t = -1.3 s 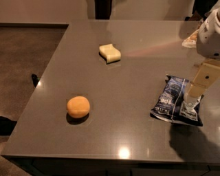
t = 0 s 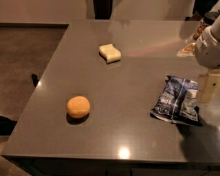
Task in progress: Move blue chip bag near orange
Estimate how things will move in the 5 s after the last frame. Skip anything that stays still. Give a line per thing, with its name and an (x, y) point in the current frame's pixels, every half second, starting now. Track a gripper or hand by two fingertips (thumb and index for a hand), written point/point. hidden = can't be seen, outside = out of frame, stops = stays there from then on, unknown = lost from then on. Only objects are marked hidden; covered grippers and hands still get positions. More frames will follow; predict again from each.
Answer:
blue chip bag: (179, 101) (179, 101) (179, 101) (179, 101) (179, 101) (177, 100) (173, 99) (163, 100) (152, 103) (142, 105) (133, 106)
robot gripper: (177, 55)/(203, 107) (167, 68)/(210, 115) (161, 77)/(210, 121) (158, 83)/(209, 123) (158, 89)/(202, 123) (162, 95)/(189, 117) (162, 96)/(173, 109) (153, 96)/(158, 105) (142, 98)/(146, 106) (131, 100)/(135, 108) (123, 101)/(127, 108)
human hand: outside outside outside (111, 2)/(109, 4) (106, 2)/(104, 4) (108, 3)/(106, 6) (107, 4)/(104, 7) (102, 5)/(100, 8) outside outside outside

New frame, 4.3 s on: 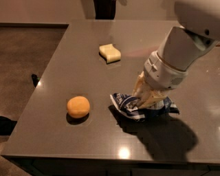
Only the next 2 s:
blue chip bag: (144, 105) (136, 105) (131, 105) (128, 105) (126, 107)
robot gripper: (134, 100)/(138, 108) (126, 101)/(130, 108) (121, 101)/(125, 108) (115, 95)/(126, 113) (106, 75)/(135, 126)

